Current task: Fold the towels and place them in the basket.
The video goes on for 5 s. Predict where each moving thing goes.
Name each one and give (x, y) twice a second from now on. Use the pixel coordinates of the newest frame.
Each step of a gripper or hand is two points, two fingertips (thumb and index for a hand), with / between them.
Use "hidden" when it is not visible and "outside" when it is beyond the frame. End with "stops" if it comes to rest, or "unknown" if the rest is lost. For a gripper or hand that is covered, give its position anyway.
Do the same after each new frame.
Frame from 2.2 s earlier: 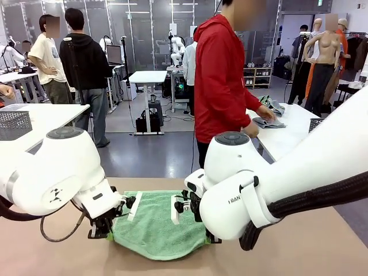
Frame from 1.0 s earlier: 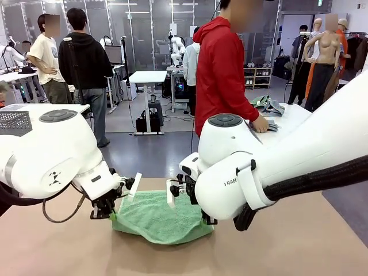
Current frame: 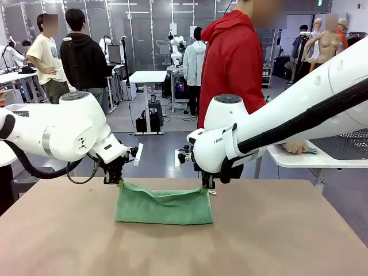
beige towel: hidden hidden (267, 105) (267, 105) (267, 105) hidden hidden hidden hidden hidden (285, 78)
hand on the left: (306, 147)/(301, 153) (303, 147)/(300, 154) (275, 148)/(273, 154) outside outside outside outside (239, 148)/(235, 152) outside outside outside
robot's left gripper: (121, 185)/(121, 184) (124, 186)/(124, 184) (123, 188)/(123, 186) (122, 192)/(122, 190) (121, 195)/(123, 187) (121, 192)/(125, 176) (107, 179)/(112, 164) (101, 177)/(107, 163) (104, 178)/(109, 164) (105, 168)/(109, 154) (82, 154)/(92, 141)
robot's right gripper: (204, 190)/(204, 191) (206, 187)/(206, 188) (207, 190)/(207, 191) (206, 191)/(206, 192) (204, 185)/(204, 192) (201, 177)/(202, 192) (203, 163)/(202, 180) (216, 162)/(209, 179) (239, 164)/(215, 174) (229, 177)/(202, 178) (234, 176)/(207, 179)

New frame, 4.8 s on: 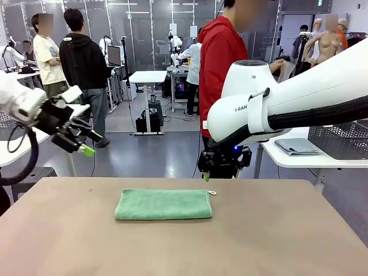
light green towel: (164, 205) (164, 205) (164, 205) (164, 205) (164, 205) (164, 205) (165, 205) (167, 205) (176, 206) (181, 207) (181, 207)
beige towel: (285, 78) hidden hidden (257, 116) (263, 113) hidden hidden hidden hidden (265, 119) hidden
hand on the left: outside outside (273, 91)/(272, 97) (275, 94)/(272, 101) (288, 88)/(289, 93) (283, 95)/(284, 100) (272, 106)/(271, 111) (263, 115)/(262, 121) outside outside outside
hand on the right: (281, 64)/(285, 61) outside outside outside (268, 84)/(274, 82) (262, 96)/(267, 95) (254, 111)/(258, 112) (247, 124)/(251, 125) outside outside outside
robot's left gripper: (94, 154)/(101, 140) (77, 156)/(88, 144) stops
robot's right gripper: (234, 176)/(207, 179) (234, 176)/(207, 179) (232, 187)/(207, 189) (227, 201)/(204, 202) (219, 199)/(197, 198) (215, 203)/(196, 201) (211, 204)/(198, 202) (205, 203)/(203, 202) (207, 203)/(205, 203) (228, 191)/(227, 191) (201, 189)/(200, 189)

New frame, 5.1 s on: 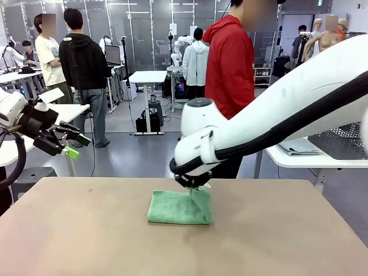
light green towel: (181, 207) (177, 206) (173, 205) (170, 205) stops
hand on the left: outside outside outside outside (239, 157)/(235, 161) outside outside outside outside outside (313, 142)/(308, 147)
robot's right gripper: (193, 192)/(192, 192) (176, 192)/(175, 192) (164, 192)/(163, 192) (164, 192)/(156, 191) (162, 193)/(143, 190) (173, 187)/(151, 183) (193, 186)/(169, 181) (191, 186)/(168, 182) (191, 186)/(168, 182) (191, 187)/(168, 182) (198, 195)/(175, 188)

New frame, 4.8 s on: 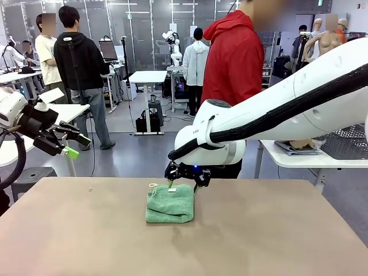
light green towel: (170, 204) (170, 204) (170, 204) (170, 204) (170, 204) (170, 204) (170, 204) (184, 201) (235, 200) (271, 195) (288, 195)
light blue towel: hidden hidden hidden hidden hidden hidden hidden hidden hidden (284, 78) (265, 85)
hand on the left: (313, 142)/(308, 147) outside outside (250, 152)/(247, 158) (251, 158)/(247, 165) (249, 158)/(246, 165) outside outside (216, 135)/(213, 141) (241, 119)/(240, 125) (253, 77)/(255, 86)
hand on the right: outside outside outside outside outside outside (263, 102)/(269, 100) outside outside (285, 62)/(292, 63) (263, 70)/(265, 76)
robot's right gripper: (195, 192)/(171, 186) (200, 200)/(177, 192) (200, 207)/(178, 199) (193, 206)/(178, 200) (187, 204)/(183, 203) (186, 204)/(184, 203) (186, 204)/(184, 203) (201, 192)/(200, 192) (250, 189)/(248, 188) (285, 183)/(284, 183) (302, 184)/(301, 184)

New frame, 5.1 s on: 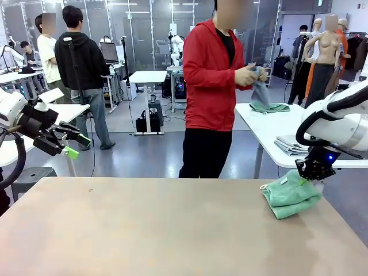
light blue towel: (260, 87) (217, 110) (186, 141) (174, 160) (176, 169) (174, 186) (168, 209) (162, 232) (164, 229) (167, 229) (167, 229)
hand on the left: (255, 67)/(257, 76) (201, 109)/(199, 114) (160, 125)/(159, 131) (148, 135)/(146, 139) (150, 142)/(148, 146) (145, 154)/(143, 161) (136, 171)/(133, 180) (126, 187)/(124, 200) (129, 186)/(129, 197) (140, 177)/(137, 187) (163, 165)/(159, 170)
hand on the right: (258, 72)/(259, 79) (228, 82)/(225, 88) (204, 117)/(204, 122) (196, 134)/(195, 140) (202, 146)/(202, 153) (205, 160)/(205, 168) (206, 176)/(205, 185) (207, 191)/(206, 203) (209, 188)/(211, 200) (217, 179)/(223, 188) (227, 161)/(235, 166)
robot's right gripper: (304, 186)/(302, 185) (309, 189)/(302, 188) (316, 185)/(298, 181) (315, 168)/(291, 164) (294, 151)/(263, 147) (293, 157)/(261, 154) (292, 153)/(261, 150) stops

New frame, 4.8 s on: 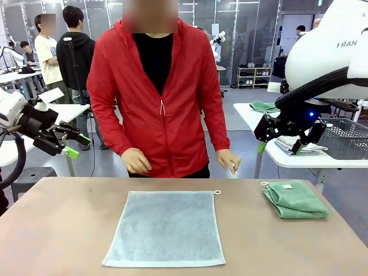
darker green towel: (269, 107) (269, 107) (269, 107) hidden (269, 107) (269, 107) (269, 108) (263, 110) (257, 113) (256, 101) (257, 116)
hand on the left: (151, 167)/(147, 172) (183, 161)/(178, 167) (214, 154)/(209, 161) (242, 149)/(238, 155) (257, 143)/(253, 147) (252, 124)/(248, 129) (251, 115)/(249, 122) (259, 105)/(258, 112) (266, 97)/(265, 104) (272, 101)/(274, 106) (274, 112)/(273, 118)
hand on the right: (225, 168)/(234, 174) (230, 150)/(236, 154) (235, 131)/(239, 134) outside outside (255, 108)/(262, 106) (252, 110)/(256, 110) (252, 100)/(257, 99) (254, 90)/(259, 89) (257, 76)/(265, 75) (259, 89)/(265, 90)
robot's left gripper: (77, 156)/(89, 143) (77, 156)/(89, 143) (85, 152)/(96, 138) (105, 164)/(111, 149) (98, 177)/(108, 161) (98, 177)/(108, 161) (95, 184)/(106, 167) (82, 229)/(95, 205) (82, 269)/(95, 242) (83, 269)/(96, 241) (95, 268)/(107, 240)
robot's right gripper: (292, 153)/(261, 150) (292, 153)/(261, 150) (278, 147)/(248, 148) (235, 153)/(215, 164) (217, 162)/(216, 180) (217, 162)/(217, 180) (217, 167)/(216, 186) (218, 208)/(220, 234) (220, 237)/(222, 266) stops

